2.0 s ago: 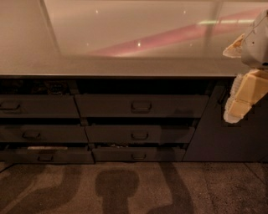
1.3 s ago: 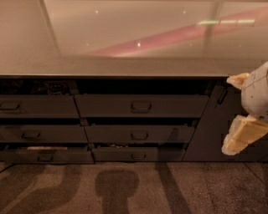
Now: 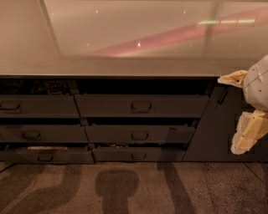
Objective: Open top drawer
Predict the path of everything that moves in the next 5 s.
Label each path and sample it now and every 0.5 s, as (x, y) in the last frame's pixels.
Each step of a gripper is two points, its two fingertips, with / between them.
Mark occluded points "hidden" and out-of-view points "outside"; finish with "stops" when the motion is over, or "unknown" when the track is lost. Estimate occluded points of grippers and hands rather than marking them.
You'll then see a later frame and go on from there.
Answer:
robot gripper: (219, 80)/(236, 152) (220, 76)/(231, 149) (221, 75)/(229, 148) (218, 87)/(223, 146) (214, 99)/(218, 146) (209, 99)/(213, 146) (189, 98)/(195, 148) (190, 101)/(196, 151) (191, 104)/(199, 156) (196, 117)/(203, 173) (199, 119)/(205, 174)

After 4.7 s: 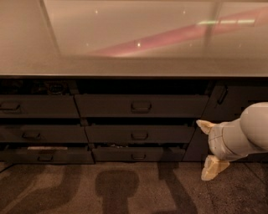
robot gripper: (197, 122)/(205, 179) (200, 116)/(205, 169) (204, 106)/(205, 153) (206, 99)/(205, 144) (202, 100)/(205, 144) (198, 102)/(206, 145) (197, 102)/(206, 145) (203, 97)/(206, 137) (204, 95)/(206, 135) (189, 96)/(193, 136) (178, 97)/(185, 137)

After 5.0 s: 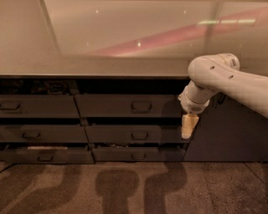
robot gripper: (178, 97)/(185, 137) (181, 100)/(189, 139) (179, 96)/(189, 134) (181, 102)/(190, 143) (182, 101)/(190, 142) (183, 98)/(189, 137) (186, 90)/(190, 127) (186, 91)/(190, 127) (188, 92)/(191, 128) (188, 92)/(190, 126) (188, 92)/(187, 119)

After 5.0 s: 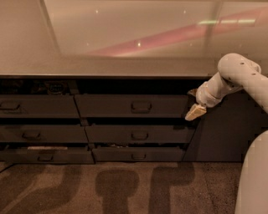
dark gray drawer: (142, 106) (142, 106) (142, 106) (142, 106) (142, 107) (142, 110) (142, 112) stops
robot gripper: (188, 92)/(187, 119) (188, 92)/(186, 112) (188, 93)/(186, 109) (188, 93)/(186, 109) (187, 95)/(187, 109) (186, 99)/(187, 109) (186, 103)/(188, 110) (185, 104)/(187, 110) (186, 105)/(187, 112) (187, 106)/(188, 113) (187, 107)/(189, 113)

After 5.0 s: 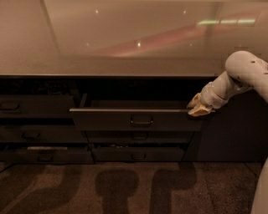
robot gripper: (187, 107)/(189, 113) (189, 108)/(191, 113) (190, 109)/(192, 114) (193, 110)/(194, 115) (200, 113)/(201, 116) (199, 117)/(200, 120) (201, 109)/(203, 112) (201, 109)/(202, 112) (200, 109)/(202, 112) (200, 106)/(202, 109) (200, 99)/(201, 101)

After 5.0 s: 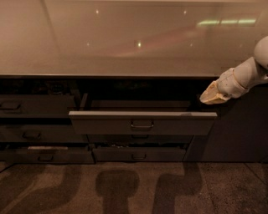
dark gray drawer: (142, 115) (142, 115) (142, 116) (142, 117) (142, 117) (142, 118) (142, 118) (143, 123) (144, 128) (144, 133) (144, 139)
green chip bag: (131, 82) (131, 82) (131, 82) (131, 83) (131, 83) (131, 84) (131, 85) (131, 90) (131, 96) (131, 102) (130, 108)
robot gripper: (200, 99)/(201, 101) (198, 101)/(200, 103) (197, 106)/(199, 108) (196, 109)/(198, 111) (196, 109)/(197, 112) (194, 110)/(196, 112) (193, 111)/(194, 114) (195, 117)/(198, 123) (196, 119)/(200, 133) (197, 115)/(205, 142) (197, 110)/(210, 152)

